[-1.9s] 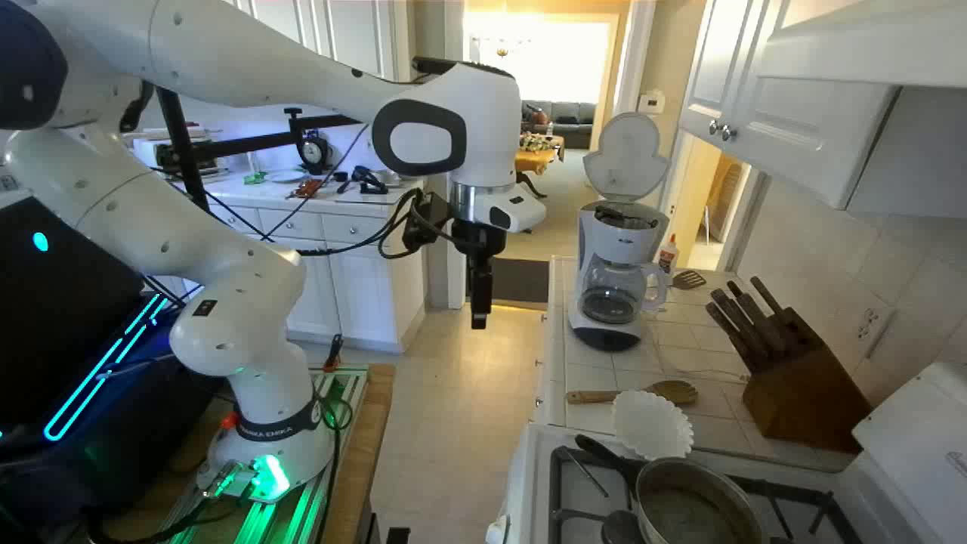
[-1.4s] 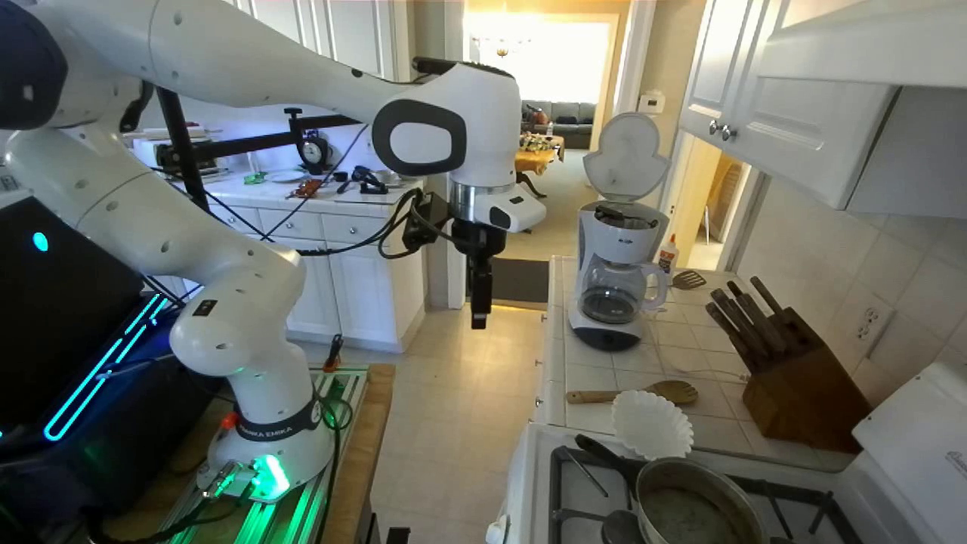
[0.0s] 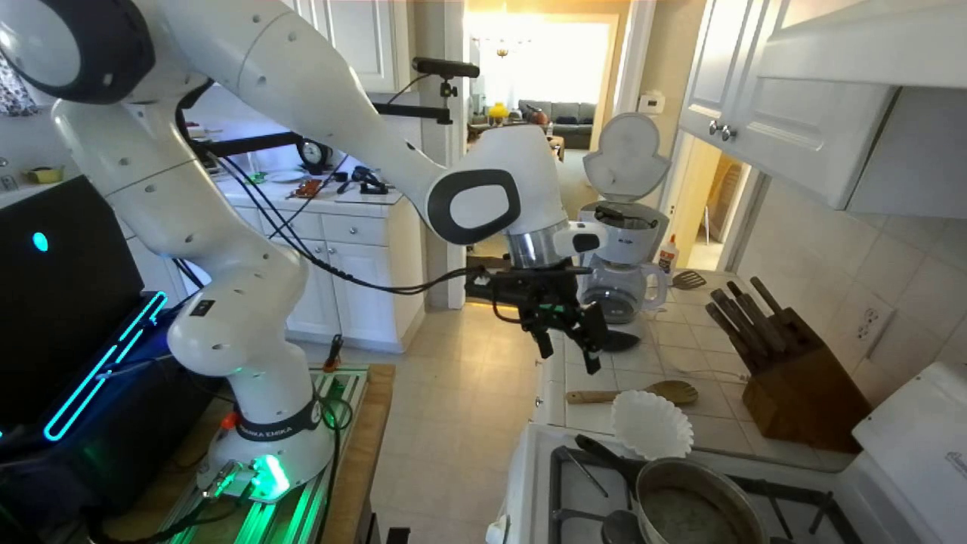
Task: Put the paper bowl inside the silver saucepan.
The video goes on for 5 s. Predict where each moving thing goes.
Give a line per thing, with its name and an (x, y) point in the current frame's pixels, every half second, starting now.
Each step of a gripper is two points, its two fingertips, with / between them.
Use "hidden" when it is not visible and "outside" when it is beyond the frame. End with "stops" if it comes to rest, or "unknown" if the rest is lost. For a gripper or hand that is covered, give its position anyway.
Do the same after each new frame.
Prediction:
white fluted paper bowl: (651, 426) (651, 426) (651, 426) (651, 426) (651, 426) (651, 426) (651, 426) (654, 428) (666, 428) (678, 413) (671, 399)
gripper: (594, 371)/(551, 357) (608, 398)/(565, 388) (614, 408)/(571, 395) (622, 406)/(578, 394) (646, 417)/(599, 407) (651, 412)/(605, 404) (636, 412)/(609, 408) (630, 415)/(627, 414) (636, 416)/(636, 416) (657, 378)/(656, 378) (657, 359)/(656, 359)

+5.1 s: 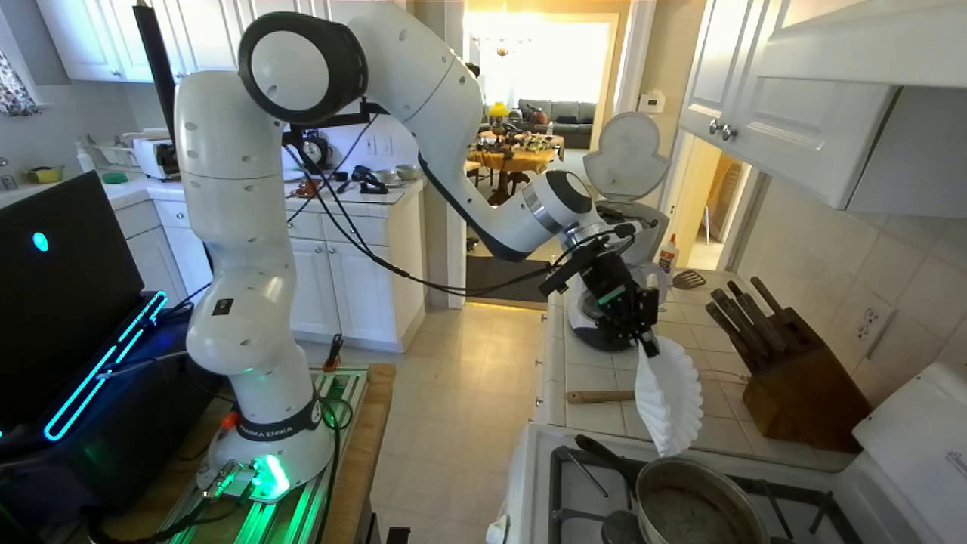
white fluted paper bowl: (668, 396) (676, 369) (685, 403) (694, 442) (699, 479) (693, 492) (697, 495) (701, 498) (721, 503) stops
gripper: (655, 355)/(654, 356) (653, 346)/(652, 346) (657, 394)/(656, 394) (665, 438)/(665, 438) (679, 434)/(678, 434) (669, 466)/(669, 466) (666, 460)/(665, 460) (675, 461)/(675, 461) (697, 467)/(697, 467) stops

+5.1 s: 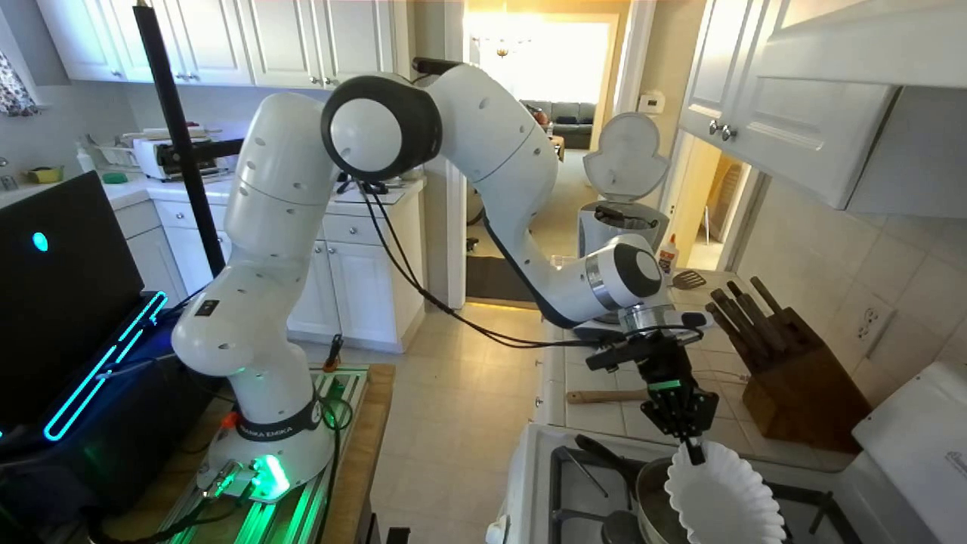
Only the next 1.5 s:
white fluted paper bowl: (722, 500) (714, 499) (692, 479) (695, 479)
gripper: (699, 463)/(699, 463) (696, 464)/(691, 464) (680, 449)/(652, 446) (682, 401)/(643, 399)

